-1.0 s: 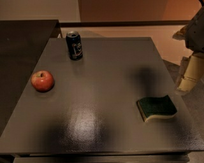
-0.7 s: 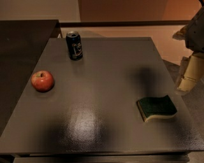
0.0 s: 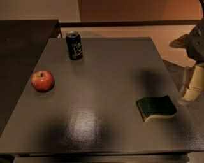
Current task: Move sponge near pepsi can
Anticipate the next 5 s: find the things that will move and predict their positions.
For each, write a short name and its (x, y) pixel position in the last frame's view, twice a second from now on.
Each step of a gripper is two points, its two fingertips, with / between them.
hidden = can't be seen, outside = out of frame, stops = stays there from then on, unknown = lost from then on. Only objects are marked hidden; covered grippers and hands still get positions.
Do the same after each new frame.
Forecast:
green and yellow sponge: (157, 108) (157, 108) (157, 108) (157, 108) (157, 108) (156, 109) (154, 109) (144, 97) (134, 85) (121, 76) (108, 67)
robot gripper: (170, 46)/(182, 103) (167, 55)/(182, 113) (164, 65)/(182, 124) (162, 73)/(179, 128) (157, 83)/(174, 127) (156, 90)/(168, 121) (155, 96)/(161, 115) (144, 85)/(150, 103) (134, 73)/(139, 90) (122, 65)/(125, 80) (109, 57)/(111, 70)

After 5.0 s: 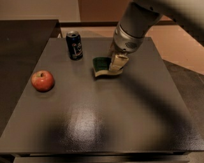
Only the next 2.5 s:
green and yellow sponge: (108, 67) (98, 68) (89, 70) (80, 70) (79, 71) (80, 74)
robot gripper: (109, 57)/(111, 70) (100, 59)/(101, 72) (91, 61)/(92, 74) (82, 61)/(84, 74) (80, 62)/(82, 74) (81, 63)/(83, 76)

